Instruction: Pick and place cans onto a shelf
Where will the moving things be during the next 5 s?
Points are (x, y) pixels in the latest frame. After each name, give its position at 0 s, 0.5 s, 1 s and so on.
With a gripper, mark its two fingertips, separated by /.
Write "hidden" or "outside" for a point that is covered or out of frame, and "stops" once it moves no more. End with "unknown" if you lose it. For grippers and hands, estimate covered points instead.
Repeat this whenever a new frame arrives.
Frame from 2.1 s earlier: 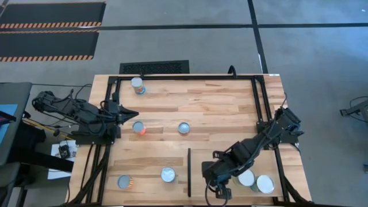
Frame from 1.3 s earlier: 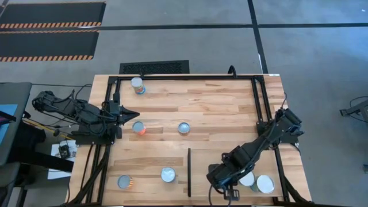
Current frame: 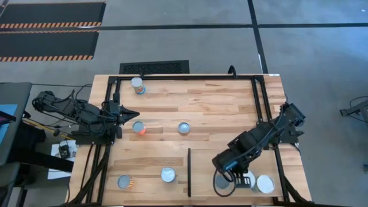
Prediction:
robot's left gripper: (140, 114)/(140, 114) (140, 114)/(140, 114) (146, 112)/(146, 112) (147, 119)/(147, 119) (141, 125)/(145, 129) (140, 124)/(145, 128) (139, 125)/(144, 128) (139, 125)/(145, 129) (139, 125)/(145, 129) (141, 127)/(146, 132) (146, 129)/(146, 129)
robot's right gripper: (238, 172)/(238, 172) (234, 173)/(234, 173) (199, 153)/(199, 152) (202, 123)/(202, 123) (208, 111)/(208, 111) (206, 108)/(206, 108) stops

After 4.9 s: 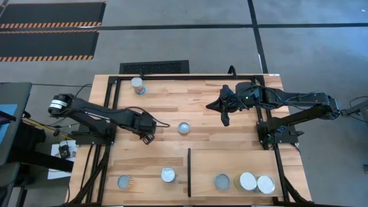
short red can: hidden (175, 113) (187, 132) (203, 159) (203, 170) (202, 176) (202, 178) (204, 181) stops
robot's left gripper: (145, 130)/(145, 130) (158, 117)/(158, 117) (187, 134)/(187, 134) (198, 165)/(198, 165) (198, 174)/(198, 174) (195, 180)/(195, 180) (196, 182)/(195, 183) (198, 182)/(196, 184) (201, 163)/(200, 166) (190, 143)/(190, 143) (176, 127)/(176, 127)
robot's right gripper: (206, 107)/(206, 107) (217, 107)/(217, 107) (220, 105)/(220, 105) (221, 108)/(221, 108) (222, 110)/(222, 110) (222, 110)/(222, 110) (222, 110)/(222, 110) (222, 110)/(222, 110) (222, 110)/(222, 110) (215, 111)/(215, 111) (209, 101)/(209, 101)

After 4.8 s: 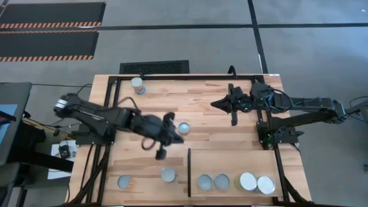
tall can with colorful label: (138, 86) (138, 86) (138, 86) hidden (151, 95) (182, 109) hidden (176, 105) stops
robot's left gripper: (184, 142)/(184, 142) (161, 101)/(161, 101) (138, 88)/(140, 91) (138, 84)/(140, 88) (150, 91)/(150, 91) (179, 103)/(179, 103) (186, 112)/(186, 112) (167, 101)/(167, 101) (163, 107)/(165, 110) (167, 107)/(170, 111) (170, 107)/(172, 109)
robot's right gripper: (211, 105)/(211, 105) (205, 102)/(205, 101) (202, 106)/(202, 106) (202, 101)/(202, 100) (204, 103)/(204, 103) (212, 102)/(212, 102) (212, 103)/(212, 102) (211, 106)/(211, 105) (207, 108)/(207, 108) stops

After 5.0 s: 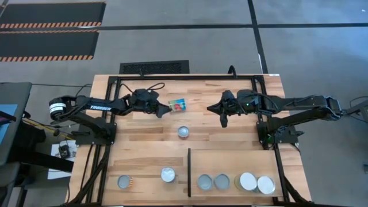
tall can with colorful label: (177, 105) (177, 105) (178, 104) (179, 102) (179, 100) (172, 98) (167, 100) (168, 101) (168, 102) (174, 106) (181, 111)
robot's left gripper: (170, 107)/(172, 109) (163, 108)/(167, 110) (170, 108)/(174, 110) (172, 106)/(173, 106) (175, 102)/(175, 102) (171, 97)/(171, 97) (169, 104)/(169, 104) (170, 102)/(170, 102) (165, 97)/(165, 97) (159, 95)/(159, 95) (177, 105)/(177, 105)
robot's right gripper: (207, 109)/(207, 108) (207, 109)/(207, 108) (207, 109)/(207, 108) (207, 108)/(207, 107) (207, 108)/(207, 107) (207, 108)/(207, 107) (207, 107)/(207, 107) (207, 107)/(207, 106) (204, 106)/(204, 106) (195, 109)/(195, 109) (204, 111)/(204, 110)

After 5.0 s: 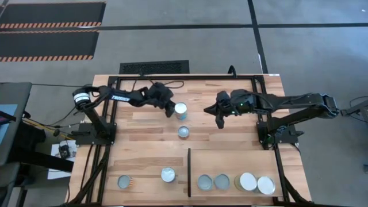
tall can with colorful label: (181, 111) (185, 117) (185, 118) hidden hidden hidden hidden hidden hidden (253, 164) (255, 166)
robot's left gripper: (177, 105)/(177, 105) (180, 113)/(180, 113) (171, 110)/(171, 110) (162, 106)/(162, 106) stops
robot's right gripper: (204, 111)/(204, 110) (197, 119)/(198, 117) (189, 122)/(191, 115) (184, 121)/(184, 114) (185, 123)/(186, 117) (186, 120)/(186, 120) (196, 117)/(196, 117) (218, 115)/(218, 115) (241, 137)/(241, 137) (253, 161)/(253, 161) (254, 165)/(254, 165)

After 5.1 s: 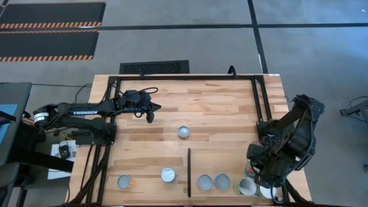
robot's left gripper: (161, 106)/(161, 106) (161, 106)/(161, 106) (161, 106)/(161, 106) (161, 106)/(161, 106) (161, 106)/(161, 106) (161, 106)/(161, 106) (161, 111)/(161, 111) (152, 122)/(152, 122) (148, 135)/(148, 135) (146, 160)/(146, 160) (151, 176)/(151, 176)
robot's right gripper: (254, 165)/(254, 165) (259, 170)/(260, 167) (260, 172)/(261, 166) (268, 170)/(268, 169) (263, 166)/(263, 165) (263, 165)/(263, 163) (241, 141)/(241, 141) (209, 118)/(209, 117) (198, 102)/(198, 102) (197, 108)/(197, 108) (196, 109)/(196, 109)

